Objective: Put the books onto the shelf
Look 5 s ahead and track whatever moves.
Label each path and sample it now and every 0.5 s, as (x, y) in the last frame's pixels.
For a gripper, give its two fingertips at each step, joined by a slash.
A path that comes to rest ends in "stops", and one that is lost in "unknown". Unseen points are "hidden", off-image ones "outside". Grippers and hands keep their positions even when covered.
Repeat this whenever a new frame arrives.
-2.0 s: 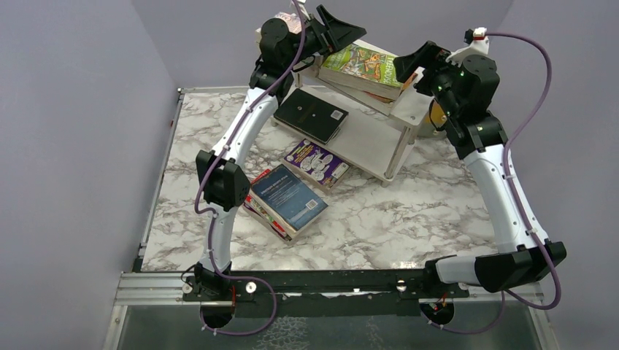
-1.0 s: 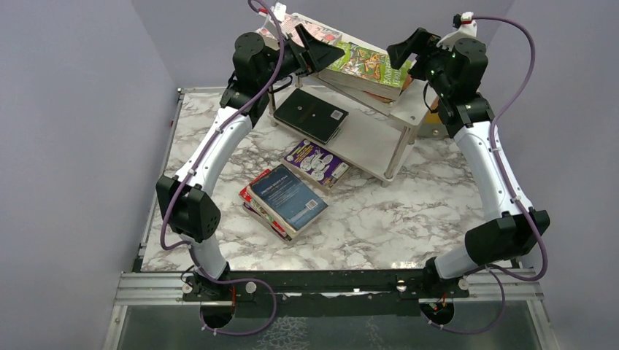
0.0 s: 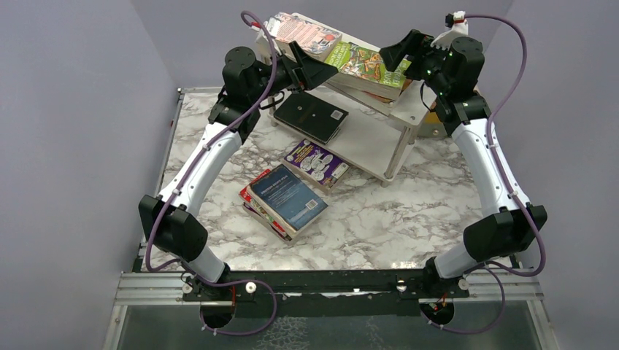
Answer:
robot's left gripper: (322, 70)/(336, 68) (327, 73)/(340, 71) (329, 75)/(343, 73) (331, 71)/(345, 69) (330, 72)/(345, 70) (283, 67)/(310, 65) (277, 114)/(302, 113) (273, 146)/(299, 144) (271, 147)/(298, 145) (258, 147)/(284, 142) (262, 157)/(288, 154)
robot's right gripper: (381, 51)/(407, 57) (380, 55)/(405, 60) (381, 57)/(405, 61) (383, 58)/(408, 62) (386, 57)/(413, 61) (410, 47)/(442, 50) (410, 129)/(436, 111) (378, 187)/(395, 177) (331, 191)/(345, 176) (303, 210)/(323, 193) (316, 215)/(336, 208)

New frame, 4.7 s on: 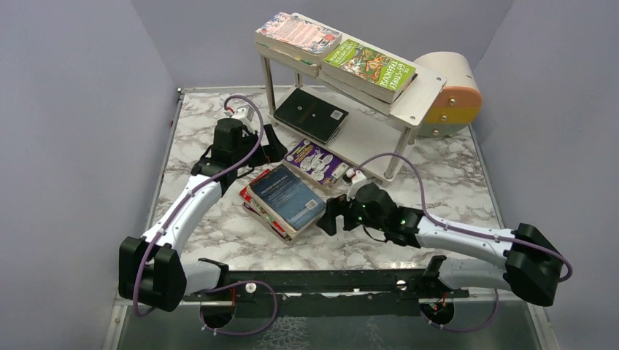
dark blue book: (288, 199) (288, 199) (288, 199) (287, 198) (283, 196) (278, 191) (275, 187) (274, 185) (273, 181) (271, 173) (268, 142)
robot's left gripper: (261, 154)/(287, 150) (260, 161)/(285, 157) (256, 164)/(281, 159) (258, 166)/(283, 160) (260, 173)/(284, 167) (247, 174)/(269, 163) (234, 176)/(253, 160) (245, 176)/(258, 161) (252, 172)/(255, 166) (248, 160)/(249, 158) (244, 131)/(244, 128)
robot's right gripper: (317, 222)/(339, 211) (311, 215)/(333, 209) (315, 217)/(339, 211) (316, 224)/(341, 217) (307, 218)/(331, 209) (301, 213)/(325, 203) (298, 211)/(322, 201) (294, 209)/(318, 198) (291, 207)/(314, 196) (291, 203)/(315, 192) (313, 192)/(340, 182)

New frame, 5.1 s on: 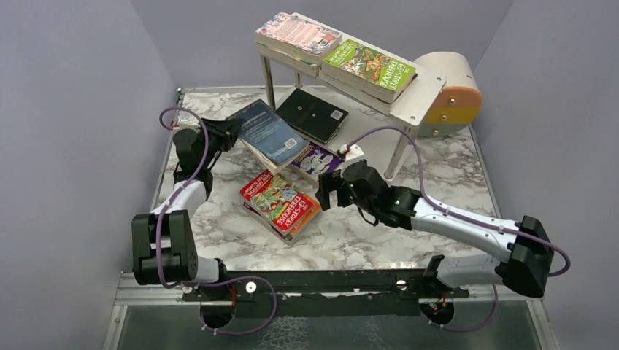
dark blue book: (268, 135) (290, 114) (306, 109) (309, 108) (313, 108) (313, 109) (314, 111) (313, 113) stops
robot's left gripper: (243, 121)/(243, 119) (264, 100)/(264, 97) (281, 97)/(281, 95) (287, 97)/(287, 95) (287, 96)/(288, 94) (288, 96)/(288, 91) (285, 101)/(286, 91) (281, 104)/(282, 91) (276, 105)/(278, 92) (270, 112)/(272, 99) (261, 115)/(264, 101)
robot's right gripper: (317, 194)/(344, 184) (334, 200)/(361, 190) (338, 201)/(365, 192) stops

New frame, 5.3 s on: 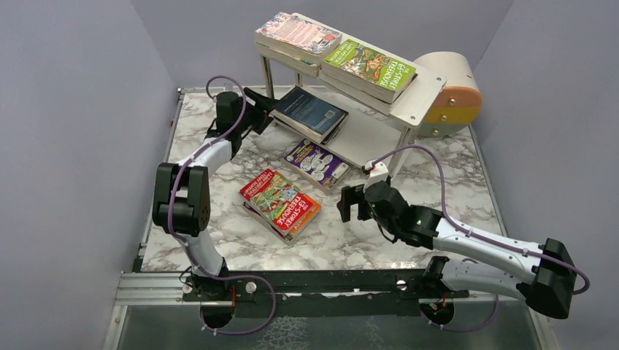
robot's left gripper: (273, 116)/(279, 102) (287, 128)/(303, 111) (294, 133)/(311, 117) (300, 129)/(316, 114) (289, 137)/(307, 122) (251, 151)/(267, 134) (243, 167)/(260, 150) (237, 190)/(250, 170) (241, 202)/(251, 181) (242, 196)/(252, 177) (243, 190)/(250, 175)
robot's right gripper: (338, 203)/(366, 195) (338, 201)/(366, 193) (339, 200)/(367, 193) (339, 200)/(367, 193) (334, 205)/(361, 196) (315, 213)/(340, 202) (305, 215)/(329, 203) (300, 218)/(324, 205) (299, 220)/(322, 207) (296, 221)/(320, 208) (291, 218)/(315, 205)

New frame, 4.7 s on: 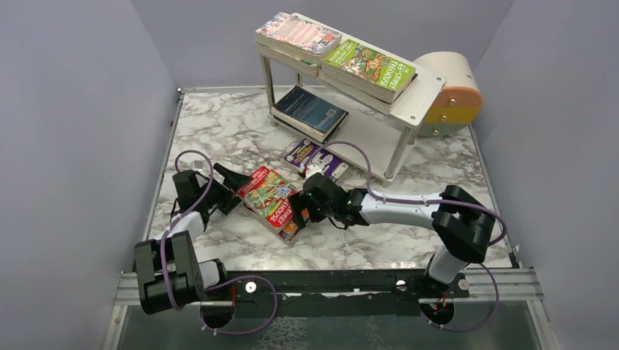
red Treehouse book: (272, 198) (269, 196) (265, 185) (259, 147) (278, 117) (298, 107) (309, 102) (313, 103) (313, 104) stops
robot's left gripper: (243, 196)/(252, 177) (244, 187)/(249, 176) (243, 180)/(244, 178) (231, 145)/(232, 143) (238, 102)/(238, 100) (267, 99)/(268, 97) (279, 90)/(279, 88) (284, 92)/(285, 90) (286, 94)/(286, 92) (285, 95)/(285, 91) (279, 101)/(279, 94)
robot's right gripper: (294, 219)/(317, 206) (291, 218)/(314, 204) (290, 217)/(314, 204) (308, 210)/(334, 198) (325, 206)/(353, 196) (337, 205)/(366, 196) (341, 206)/(370, 198) stops

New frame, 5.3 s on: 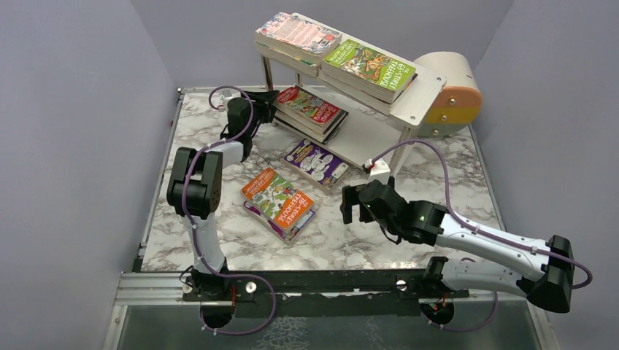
orange Treehouse book: (279, 201) (279, 201) (279, 201) (279, 201) (279, 201) (277, 200) (274, 197) (271, 194) stops
robot's left gripper: (276, 100)/(276, 92) (275, 103)/(275, 91) (261, 112)/(262, 100) (264, 112)/(267, 95) (255, 147)/(267, 133) (245, 172)/(258, 156) (239, 184)/(251, 166) (239, 189)/(248, 170) (244, 188)/(250, 170) (247, 187)/(251, 172) (256, 180)/(257, 175)
robot's right gripper: (342, 206)/(371, 199) (342, 206)/(371, 200) (339, 207)/(369, 200) (335, 208)/(364, 200) (314, 217)/(340, 206) (304, 219)/(329, 206) (297, 218)/(321, 205) (291, 215)/(315, 202) (288, 214)/(312, 200) (284, 214)/(307, 199) (284, 215)/(306, 200)

